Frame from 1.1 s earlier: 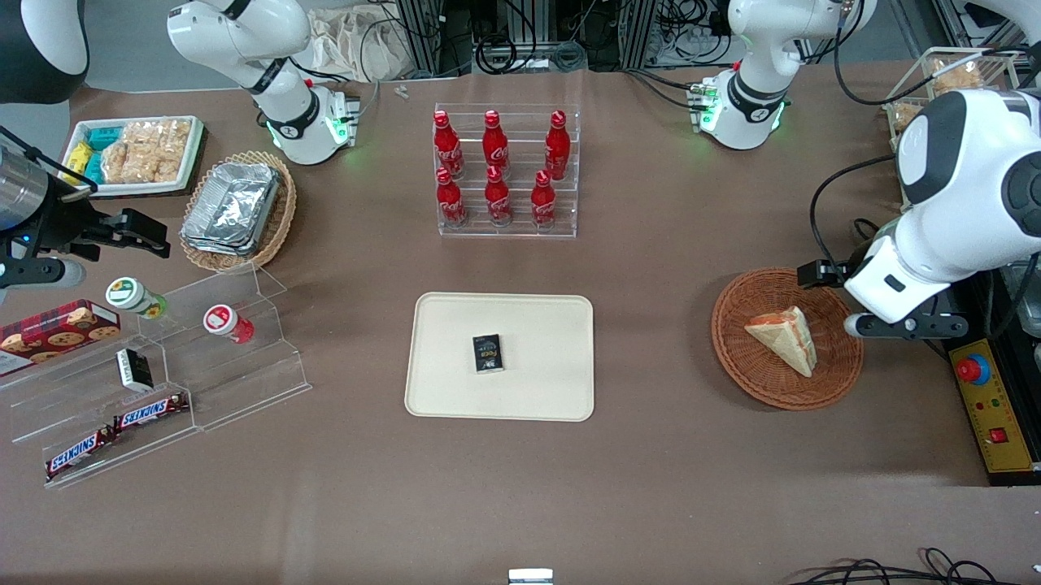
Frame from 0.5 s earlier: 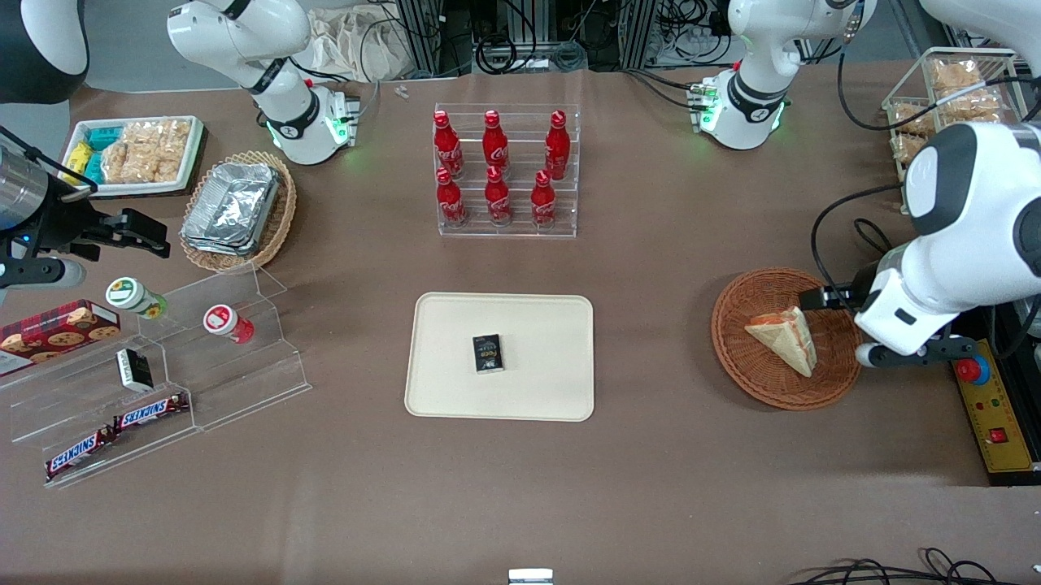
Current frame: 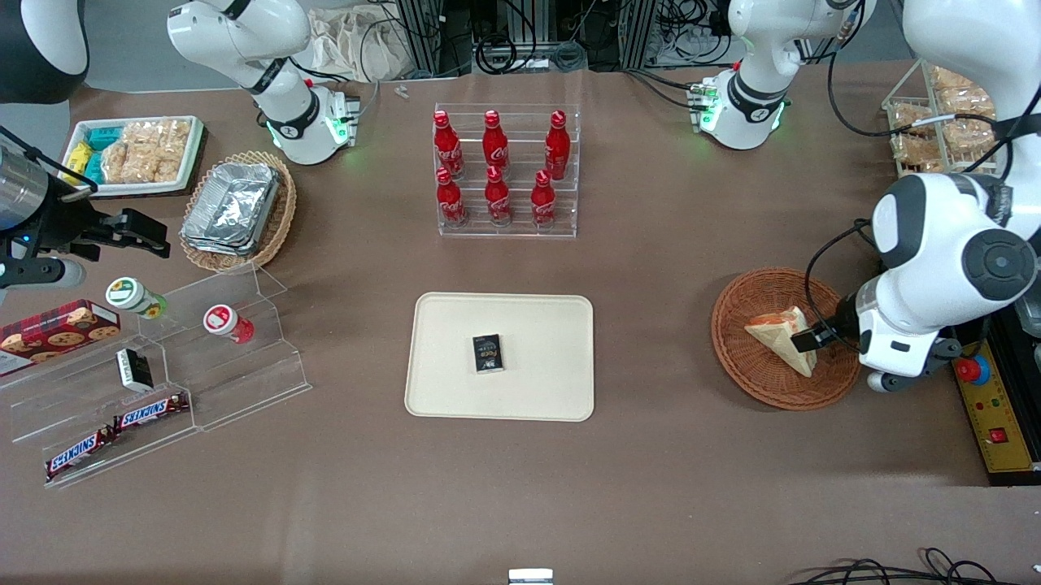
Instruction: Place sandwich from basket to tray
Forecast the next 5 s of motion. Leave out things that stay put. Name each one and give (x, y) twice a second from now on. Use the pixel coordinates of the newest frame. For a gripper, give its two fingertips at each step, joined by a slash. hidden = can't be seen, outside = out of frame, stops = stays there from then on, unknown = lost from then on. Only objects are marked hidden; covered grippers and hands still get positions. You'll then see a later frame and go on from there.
triangular wrapped sandwich: (784, 338) (784, 338) (784, 338) (784, 341) (787, 349) (774, 339) (686, 318) hidden hidden hidden hidden
gripper: (803, 349)/(846, 324) (789, 349)/(822, 321) (783, 343)/(813, 315) (779, 357)/(798, 329) (788, 356)/(797, 343) (790, 340)/(798, 333) (650, 312)/(660, 308) (591, 312)/(601, 309) (568, 324)/(577, 322) (563, 350)/(573, 347) (551, 364)/(591, 355)

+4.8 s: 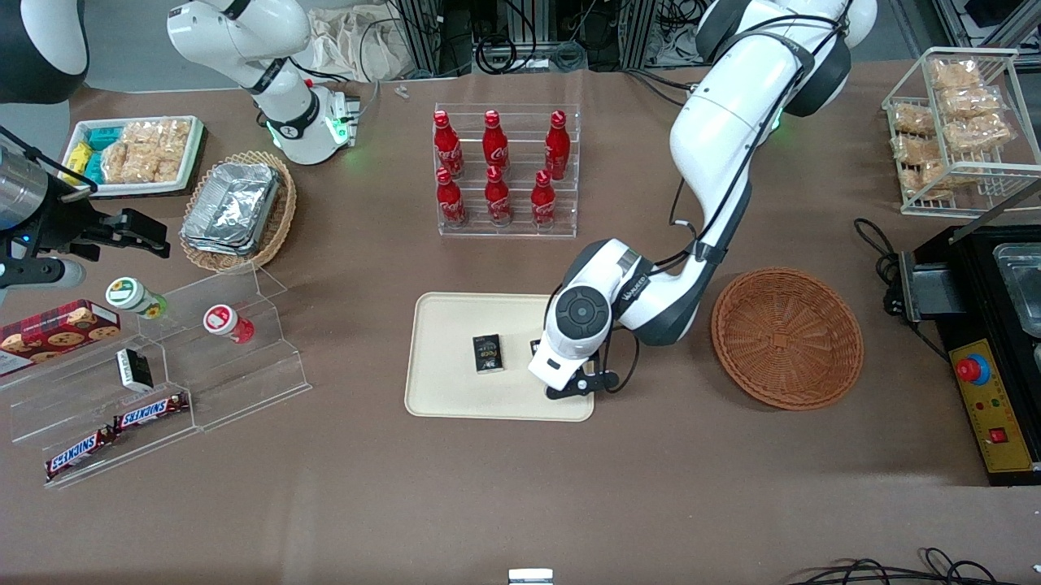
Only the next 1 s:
gripper: (556, 358)/(581, 352) (581, 362)/(627, 348) (693, 360)/(746, 344)

